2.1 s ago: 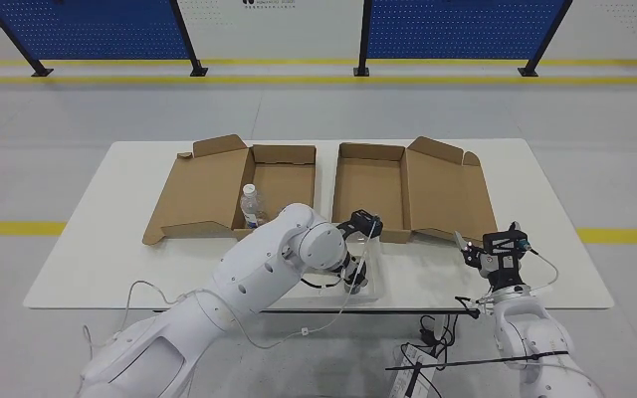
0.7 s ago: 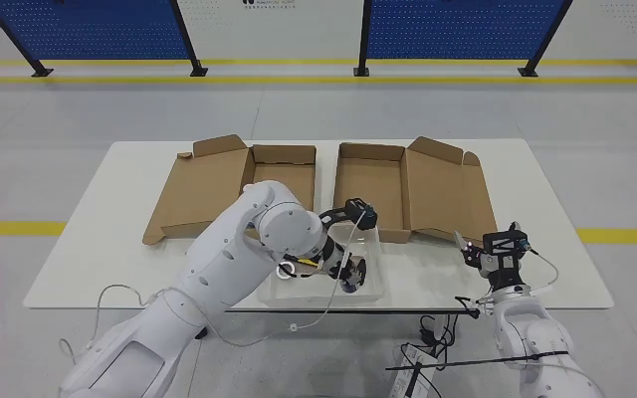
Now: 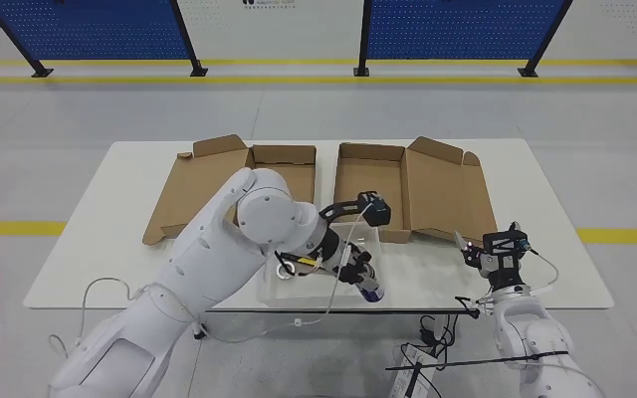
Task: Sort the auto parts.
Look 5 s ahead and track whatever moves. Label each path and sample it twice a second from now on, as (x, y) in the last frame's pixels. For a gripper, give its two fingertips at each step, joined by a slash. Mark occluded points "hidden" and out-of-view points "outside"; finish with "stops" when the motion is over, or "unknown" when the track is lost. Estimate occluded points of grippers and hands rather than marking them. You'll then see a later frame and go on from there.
small purple spray can: (367, 285) (364, 291) (358, 274) (326, 235) (291, 210) (286, 207) (281, 206) (276, 205) (273, 204) stops
robot's left gripper: (364, 268)/(374, 289) (363, 278)/(372, 300) (358, 270)/(368, 291) (320, 224)/(335, 239) (284, 199)/(303, 209) (276, 193)/(295, 202) (272, 193)/(291, 202) (270, 192)/(289, 200) (268, 198)/(287, 205) (266, 196)/(284, 202) (262, 197)/(281, 203)

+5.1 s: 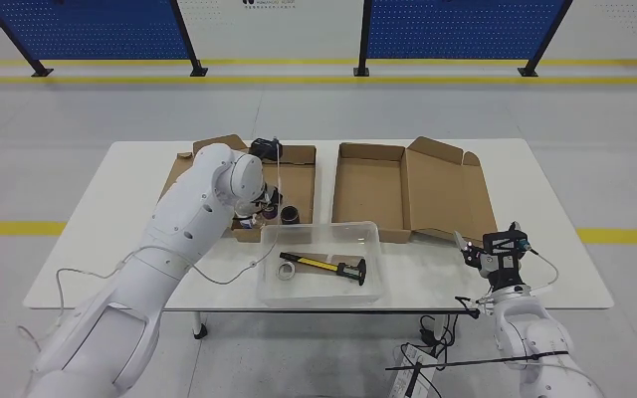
robot's left gripper: (262, 197)/(281, 204) (264, 202)/(282, 209) (265, 207)/(283, 213) (261, 209)/(286, 217) (253, 201)/(299, 216) (264, 183)/(312, 206) (280, 187)/(329, 227) (238, 197)/(299, 222) (205, 190)/(270, 209) (199, 190)/(263, 207) (199, 190)/(263, 207)
robot's right gripper: (448, 235)/(511, 225) (448, 235)/(511, 225) (448, 235)/(511, 225) (448, 235)/(511, 225) (448, 235)/(511, 225) (448, 235)/(511, 225) (448, 235)/(511, 225) (448, 235)/(511, 225) (448, 235)/(511, 225) (412, 248)/(467, 217) (390, 323)/(417, 260)

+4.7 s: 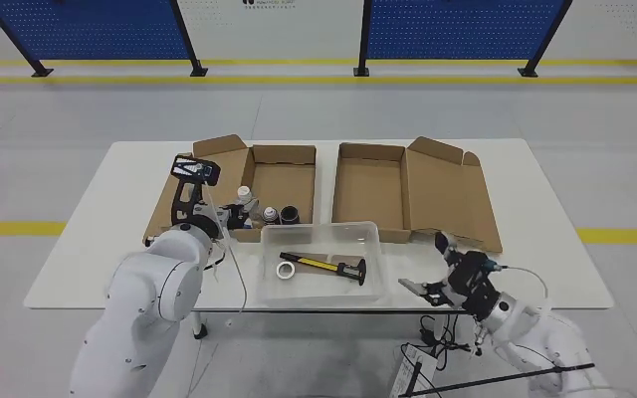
robot's left gripper: (199, 190)/(263, 207) (199, 190)/(263, 207) (177, 187)/(243, 197) (147, 183)/(217, 187) stops
robot's right gripper: (395, 286)/(435, 235) (390, 322)/(417, 260) (369, 292)/(403, 240) (318, 270)/(353, 223) (291, 276)/(330, 237) (289, 272)/(330, 238) (298, 265)/(346, 237) (301, 264)/(351, 238) (301, 264)/(351, 238) (289, 271)/(336, 245) (292, 268)/(316, 255)

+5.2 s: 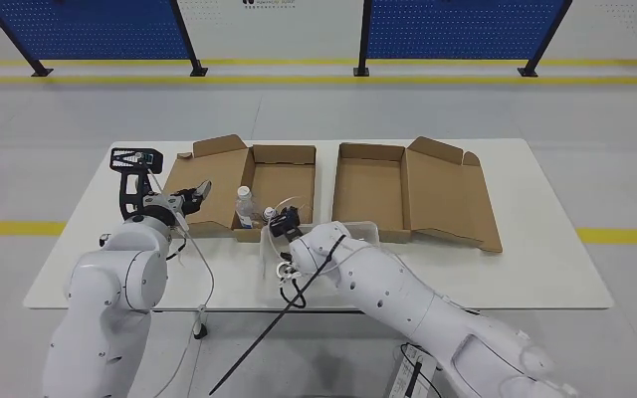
white tape roll: (286, 270) (286, 270) hidden hidden hidden hidden hidden (304, 256) (313, 253) (312, 244) (350, 224)
robot's right gripper: (291, 269)/(314, 257) (286, 271)/(307, 259) (282, 273)/(302, 261) (284, 275)/(301, 266) (288, 271)/(297, 266) (295, 265)/(296, 265) (298, 260)/(299, 260) (306, 257)/(307, 257) (310, 254)/(311, 254) (309, 247)/(309, 247) (314, 240)/(314, 240)

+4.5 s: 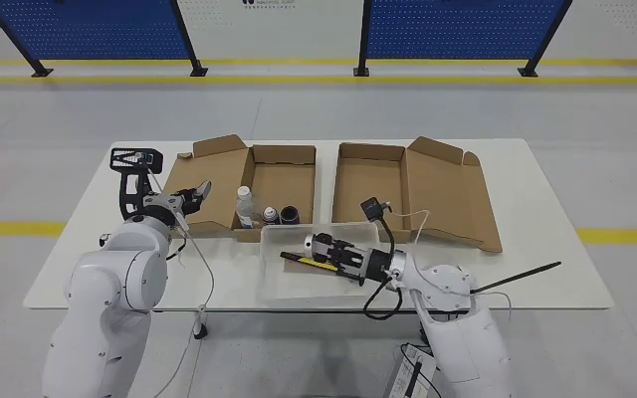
white tape roll: (312, 244) (350, 224) (388, 205) (424, 189) hidden hidden (385, 224) (385, 225) (384, 226) (384, 226) hidden
robot's right gripper: (309, 247)/(309, 247) (314, 240)/(314, 240) (371, 201)/(372, 201) (427, 191)/(428, 191) (403, 198)/(404, 198) (387, 214)/(388, 214) (387, 222)/(388, 222) (380, 226)/(395, 226) (361, 203)/(409, 205) (332, 207)/(389, 190) (300, 260)/(345, 222)

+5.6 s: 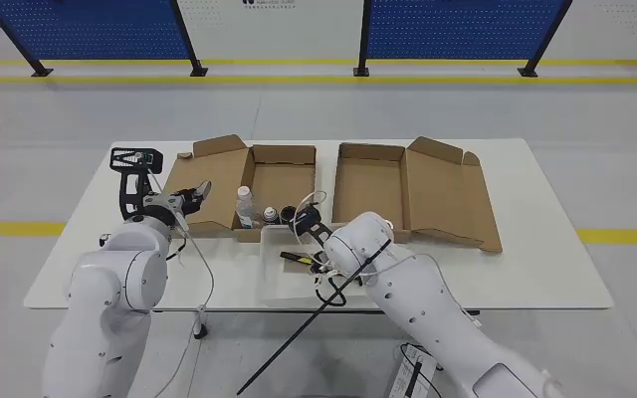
robot's right gripper: (306, 275)/(349, 240) (313, 280)/(355, 246) (320, 282)/(355, 253) (326, 281)/(354, 259) (331, 280)/(349, 266) (327, 284)/(340, 273) (327, 280)/(345, 263) (323, 281)/(342, 264) (326, 284)/(344, 266) (332, 284)/(343, 273) (329, 283)/(341, 272)

